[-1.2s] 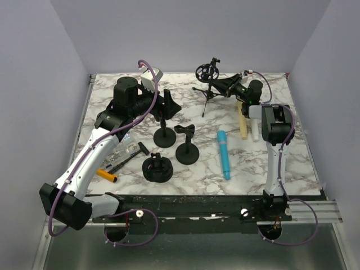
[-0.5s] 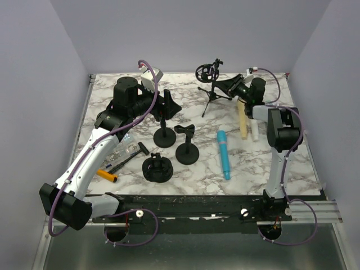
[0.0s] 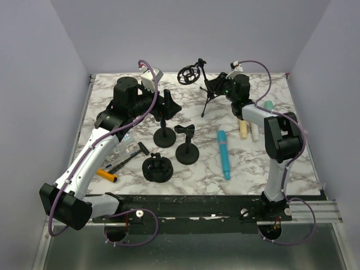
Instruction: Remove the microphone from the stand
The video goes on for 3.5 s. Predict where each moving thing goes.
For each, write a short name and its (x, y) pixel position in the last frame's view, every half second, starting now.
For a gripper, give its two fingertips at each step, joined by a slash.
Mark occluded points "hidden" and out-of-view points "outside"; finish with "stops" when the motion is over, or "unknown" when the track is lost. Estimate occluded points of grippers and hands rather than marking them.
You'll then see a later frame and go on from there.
black tripod microphone stand with shock mount: (202, 86) (211, 87) (212, 87) (212, 89) (211, 94) stops
robot's left gripper: (167, 100)/(181, 107) (167, 100)/(181, 107) (167, 100)/(182, 108) (168, 101)/(182, 108) (168, 101)/(182, 108) (168, 101)/(182, 108) (145, 99)/(163, 110) (114, 128)/(134, 140)
robot's right gripper: (208, 83)/(211, 83) (214, 85)/(216, 86) (216, 85)/(219, 85) (216, 87)/(221, 85) (224, 83)/(238, 85) (219, 90)/(233, 94) (251, 103)/(268, 107) (260, 120)/(278, 124)

